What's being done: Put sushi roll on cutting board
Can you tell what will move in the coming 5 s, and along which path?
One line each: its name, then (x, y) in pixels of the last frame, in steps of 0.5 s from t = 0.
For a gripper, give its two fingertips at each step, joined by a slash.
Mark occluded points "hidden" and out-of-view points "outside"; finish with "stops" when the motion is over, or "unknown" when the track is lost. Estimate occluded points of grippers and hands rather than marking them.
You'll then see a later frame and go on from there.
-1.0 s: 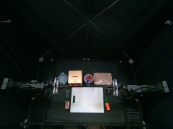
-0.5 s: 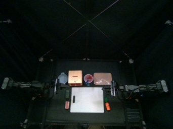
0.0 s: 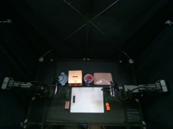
left gripper: (66, 92)/(66, 90) (65, 94)/(66, 91) (65, 92)/(67, 90) (65, 91)/(68, 89) (65, 90)/(69, 88) (65, 91)/(69, 89) (64, 91)/(69, 90) (64, 93)/(69, 92) (65, 94)/(70, 94) stops

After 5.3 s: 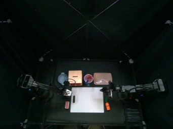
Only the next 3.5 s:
dark green sushi roll: (68, 93) (76, 93) (82, 95) (85, 96) (85, 97) stops
left gripper: (66, 93)/(70, 94) (75, 92)/(78, 94) (81, 93)/(82, 96) (84, 94)/(84, 98) (84, 95)/(84, 99) (83, 95)/(83, 100) (82, 95)/(82, 100) (81, 95)/(81, 100)

